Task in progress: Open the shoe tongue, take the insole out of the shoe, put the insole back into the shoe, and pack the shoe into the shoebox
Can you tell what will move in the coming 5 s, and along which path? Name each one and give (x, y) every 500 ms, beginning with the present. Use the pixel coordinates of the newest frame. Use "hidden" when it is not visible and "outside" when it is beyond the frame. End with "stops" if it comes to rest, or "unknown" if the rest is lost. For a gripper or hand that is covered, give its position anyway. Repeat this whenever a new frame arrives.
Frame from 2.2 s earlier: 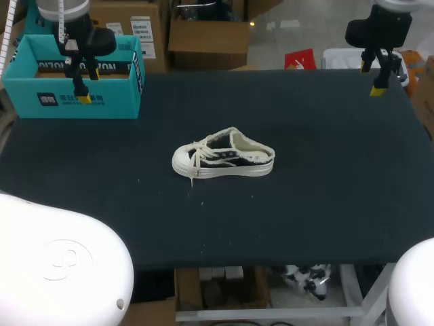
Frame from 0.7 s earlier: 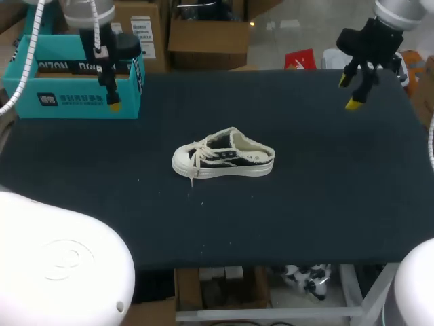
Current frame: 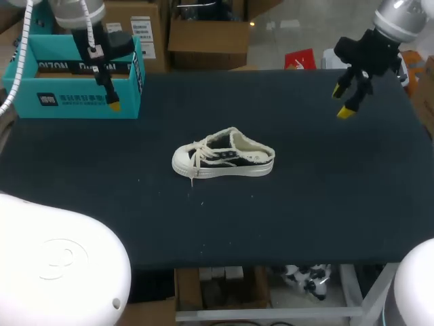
robot's left gripper: (114, 95) (130, 100) (134, 99) (149, 103) (161, 110) (169, 113) (174, 115) (177, 116) (195, 118) (223, 126) (227, 135)
robot's right gripper: (340, 103) (312, 123) (292, 134) (282, 146) (276, 155) (267, 157) (263, 161) (258, 161) stops

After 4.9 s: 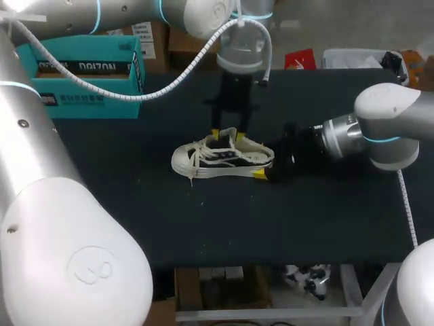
robot's left gripper: (227, 134) (225, 136) (206, 131) (188, 138) (191, 122) (202, 110) (205, 110) (220, 125) (226, 139) (227, 153) (227, 161)

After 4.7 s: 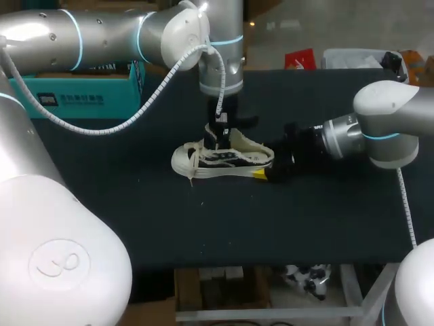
blue and white insole: (224, 160) (224, 160) (224, 160) (224, 160) (224, 160) (224, 160) (225, 159) (227, 158) (227, 158) (227, 156) (230, 150)
robot's left gripper: (226, 156) (227, 162) (228, 164) (228, 164) (228, 164) (229, 158) (231, 154) (236, 152) (236, 152) (240, 146) (241, 142)

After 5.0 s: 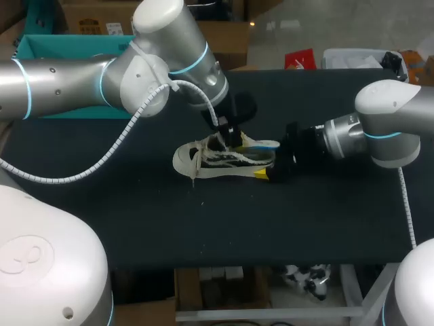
blue and white insole: (230, 150) (232, 138) (234, 121) (218, 109) (185, 114) (162, 128) (153, 136) (153, 139) (160, 132) (173, 118) (183, 109)
robot's left gripper: (241, 142) (239, 131) (238, 108) (221, 92) (185, 100) (160, 115) (152, 124) (152, 126) (159, 122) (174, 104) (187, 94)
robot's right gripper: (259, 162) (259, 162) (261, 160) (275, 141) (256, 120) (244, 123) (236, 130) (237, 133) (235, 131) (239, 132) (236, 145)

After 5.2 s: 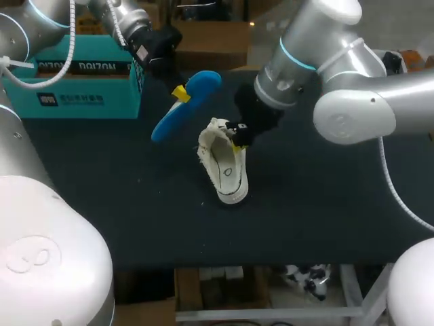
blue and white insole: (186, 107) (184, 108) (185, 105) (192, 110) (199, 115) (203, 116) (208, 117) (218, 126) (229, 137) (236, 145) (239, 152)
robot's left gripper: (188, 93) (187, 95) (189, 92) (190, 96) (201, 100) (204, 100) (209, 100) (222, 115) (235, 124) (238, 134) (241, 141)
robot's right gripper: (239, 147) (251, 143) (264, 133) (267, 131) (277, 129) (276, 131) (280, 136) (270, 138) (265, 148) (259, 160) (258, 157)

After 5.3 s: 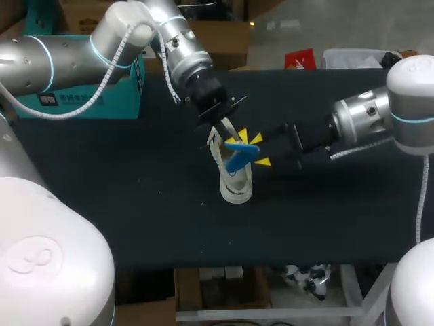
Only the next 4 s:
blue and white insole: (241, 156) (242, 155) (244, 156) (245, 162) (244, 167) stops
robot's left gripper: (242, 142) (244, 142) (246, 144) (227, 133) (220, 115) (214, 108) (213, 108) (208, 109) (201, 123)

